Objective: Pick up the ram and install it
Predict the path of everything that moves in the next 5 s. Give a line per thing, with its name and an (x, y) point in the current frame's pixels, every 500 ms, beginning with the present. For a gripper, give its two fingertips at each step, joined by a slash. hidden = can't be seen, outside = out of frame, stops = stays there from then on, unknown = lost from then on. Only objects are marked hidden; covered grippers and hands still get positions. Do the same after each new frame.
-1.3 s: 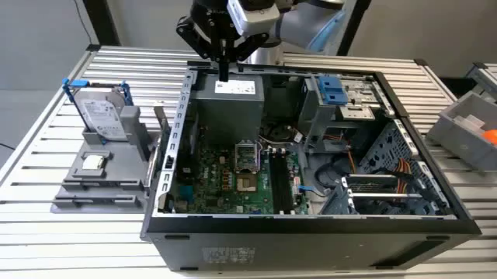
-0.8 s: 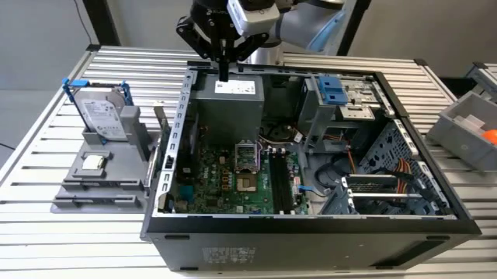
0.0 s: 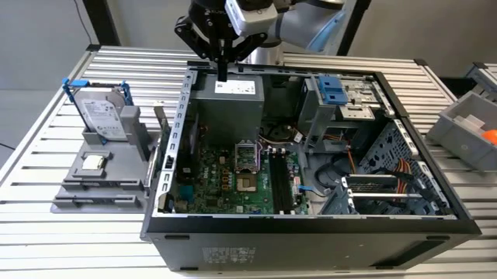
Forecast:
gripper: (224, 78)/(224, 78) (222, 78)/(222, 78) (220, 78)/(220, 78) (218, 78)/(218, 78) (216, 78)/(216, 78) (214, 78)/(214, 78) (211, 78)/(211, 78) (208, 78)/(208, 78) (206, 78)/(206, 78) (204, 78)/(204, 78) (201, 78)/(201, 78)

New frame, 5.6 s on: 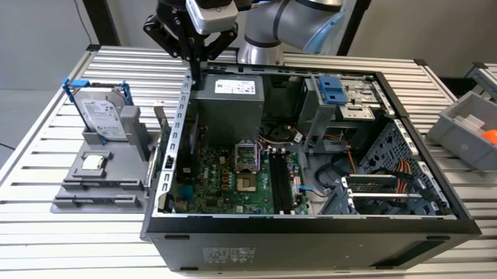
gripper: (199, 77)/(199, 77) (197, 77)/(197, 77) (195, 77)/(195, 77) (193, 77)/(193, 77) (192, 77)/(192, 77) (190, 77)/(190, 77) (188, 77)/(188, 77) (187, 77)/(187, 77) (185, 77)/(185, 77) stops

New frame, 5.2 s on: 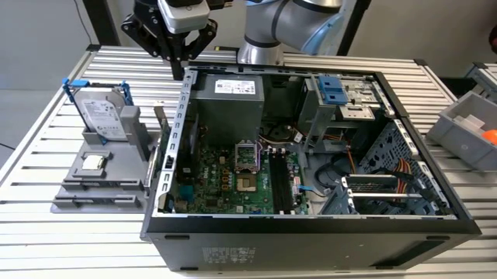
gripper: (181, 77)/(181, 77) (179, 77)/(179, 77) (177, 77)/(177, 77) (173, 77)/(173, 77) (169, 76)/(169, 76) (165, 76)/(165, 76) (162, 76)/(162, 76) (158, 76)/(158, 76) (154, 76)/(154, 76) (150, 76)/(150, 76) (146, 76)/(146, 76)

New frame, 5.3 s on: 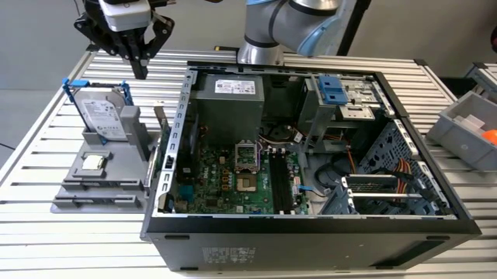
gripper: (143, 76)/(143, 76) (140, 75)/(140, 75) (136, 75)/(136, 75) (133, 75)/(133, 75) (129, 75)/(129, 75) (125, 75)/(125, 75) (122, 75)/(122, 75) (120, 75)/(120, 75) (117, 75)/(117, 75) (114, 75)/(114, 75) (112, 75)/(112, 75)

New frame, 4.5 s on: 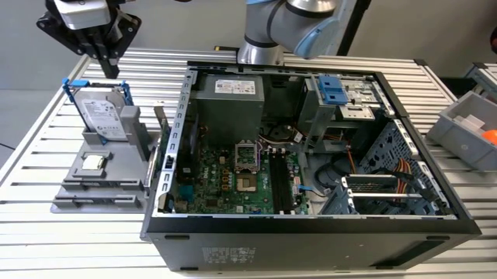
gripper: (114, 75)/(114, 75) (112, 75)/(112, 75) (108, 74)/(108, 74) (105, 74)/(105, 74) (102, 74)/(102, 74) (99, 74)/(99, 74) (95, 74)/(95, 74) (91, 73)/(91, 73) (88, 73)/(88, 73) stops

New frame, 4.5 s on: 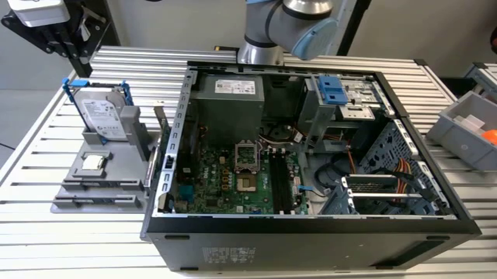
gripper: (87, 73)/(87, 73) (86, 73)/(86, 73) (86, 74)/(86, 74) (83, 77)/(83, 77) (81, 80)/(81, 80) (78, 83)/(78, 83) (76, 87)/(76, 87) (73, 91)/(73, 91) (70, 95)/(70, 95) (67, 99)/(67, 99) (65, 102)/(65, 102)

